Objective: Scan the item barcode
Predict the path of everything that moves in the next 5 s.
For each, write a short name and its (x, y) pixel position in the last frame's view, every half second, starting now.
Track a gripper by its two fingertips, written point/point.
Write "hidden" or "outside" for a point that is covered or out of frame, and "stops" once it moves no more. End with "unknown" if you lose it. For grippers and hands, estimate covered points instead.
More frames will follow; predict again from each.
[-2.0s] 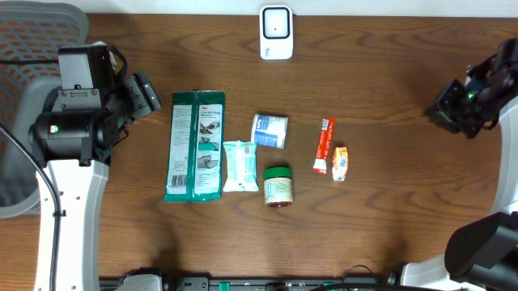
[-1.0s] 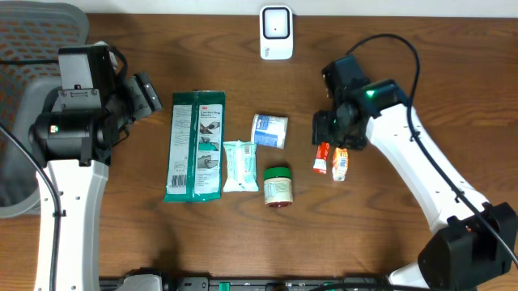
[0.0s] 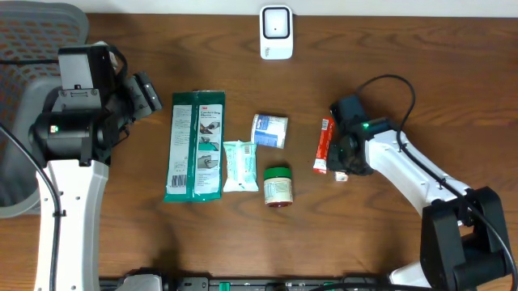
orange tissue pack: (341, 164) (334, 149) (324, 124) (326, 108) (320, 86) (300, 73) (285, 73) (278, 78) (278, 78) (281, 77) (284, 80)
robot's left gripper: (110, 105)/(148, 88) (110, 105)/(148, 88) (110, 105)/(148, 88) (133, 90)/(174, 73) (242, 67)/(265, 76) (266, 72)/(287, 87) (268, 71)/(286, 85) (269, 72)/(283, 82) (268, 71)/(283, 82) (269, 72)/(279, 79) (273, 74)/(275, 75)
robot's right gripper: (338, 163)/(348, 165) (332, 150)/(333, 150) (333, 118)/(333, 117) (333, 108)/(333, 108) (332, 86)/(332, 85) (307, 72)/(307, 72) (293, 74)/(293, 74) (284, 80)/(284, 80) (288, 78)/(288, 78) (288, 79)/(288, 78) (300, 76)/(297, 70)

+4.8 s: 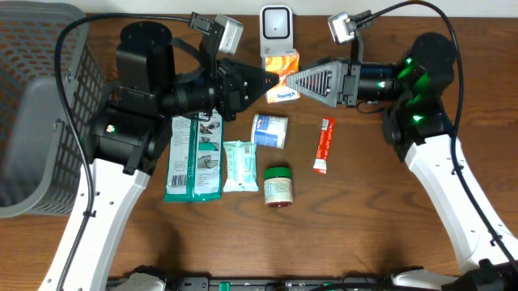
orange tissue pack: (282, 77) (287, 85) (291, 94) (277, 87) (252, 75) (239, 54) (235, 42) hidden hidden hidden hidden
robot's left gripper: (273, 74)/(275, 75) (275, 74)/(277, 75) (282, 87)/(281, 89) (280, 58)/(281, 57) (242, 80)/(245, 80) (225, 54)/(228, 54) (239, 39)/(242, 40) (259, 20)/(261, 23) (272, 22)/(273, 25) stops
robot's right gripper: (290, 81)/(287, 76) (326, 74)/(322, 71) (344, 83)/(361, 98) (363, 98)/(392, 118) stops

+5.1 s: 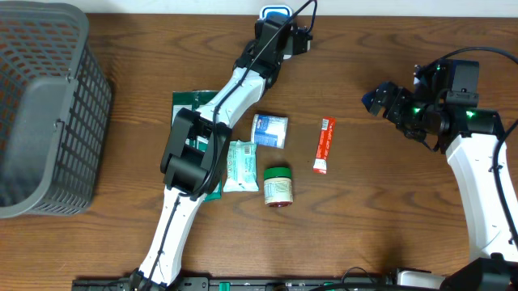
orange tissue pack: hidden hidden hidden hidden (294, 35) (316, 67) (401, 128) (438, 173) (442, 187) (445, 186) (447, 186)
robot's left gripper: (270, 22)/(270, 25) (271, 27)/(271, 29) (274, 22)/(275, 24) (270, 22)/(271, 25) (286, 40)/(288, 42) (315, 64)/(317, 65) (404, 113)/(406, 114) (437, 179)/(447, 185) (418, 148)/(441, 160) (364, 104)/(383, 109) (300, 127)/(304, 129)
robot's right gripper: (365, 98)/(395, 118) (365, 98)/(395, 118) (365, 98)/(395, 118) (365, 98)/(395, 118) (365, 98)/(395, 118) (388, 113)/(420, 140) (418, 107)/(458, 133) (420, 116)/(462, 142) (422, 118)/(466, 142) (425, 146)/(446, 157) (419, 189)/(419, 190)

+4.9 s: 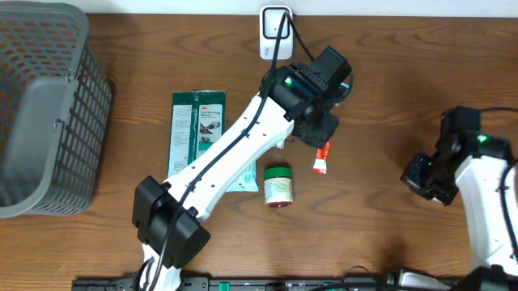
red stick sachet: (325, 145) (325, 145) (325, 145) (325, 145) (325, 145) (325, 145) (326, 145) (332, 146) (343, 149) (351, 150) (353, 150)
robot's left gripper: (313, 132)/(317, 134) (248, 101)/(252, 103) (197, 87)/(201, 87) (199, 87)/(204, 87) (195, 82)/(202, 82) (158, 80)/(188, 77) (157, 80)/(189, 76) (156, 82)/(191, 79) stops
robot's right gripper: (414, 188)/(414, 188) (438, 203)/(443, 208) (438, 195)/(438, 195) (438, 193)/(438, 193) (396, 168)/(410, 177) (331, 138)/(350, 144) (323, 148)/(335, 152) (332, 147)/(332, 147) (354, 151)/(354, 151) (334, 155)/(356, 153) (340, 158)/(361, 156)

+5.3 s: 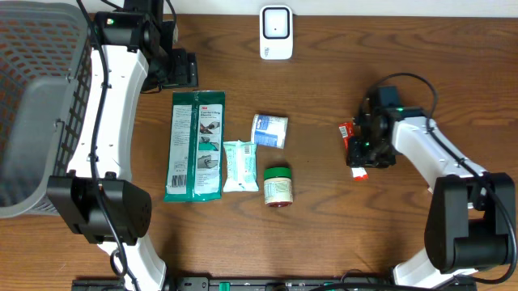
red stick sachet: (353, 150) (352, 150) (357, 143) (351, 92) (334, 70) (314, 57) (303, 44) (297, 31) (301, 28) (299, 25) (297, 23)
robot's left gripper: (158, 84)/(193, 80) (158, 84)/(193, 80) (158, 82)/(193, 78) (131, 81)/(164, 68) (125, 82)/(158, 68) stops
robot's right gripper: (348, 163)/(362, 163) (352, 162)/(356, 163) (357, 164)/(357, 164) (355, 108)/(355, 108) (349, 75)/(349, 75) (326, 60)/(326, 60) (309, 54)/(309, 54) (305, 34)/(305, 34) (316, 31)/(316, 31) (310, 22)/(310, 22) (307, 32)/(307, 32)

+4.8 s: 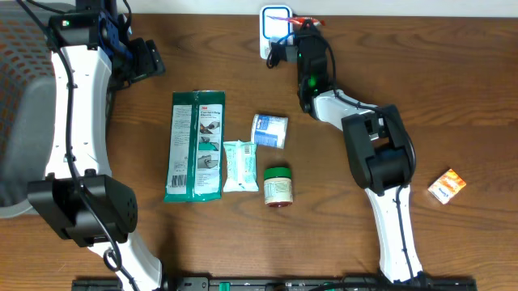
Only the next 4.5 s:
orange tissue pack: (447, 186) (447, 186) (447, 186) (447, 186) (447, 186) hidden (449, 188) (460, 199) (468, 209) (471, 212)
red stick sachet: (296, 20) (297, 27) (297, 28) (293, 17) hidden hidden (409, 112) (448, 157) (469, 178) (472, 168)
robot's right gripper: (308, 25)/(308, 25) (306, 34)/(306, 34) (306, 34)/(306, 34) (306, 23)/(306, 23) (311, 23)/(311, 23) (357, 61)/(357, 61) (410, 131)/(410, 131) (443, 176)/(444, 177) (430, 167)/(458, 196) (461, 169)/(461, 169)

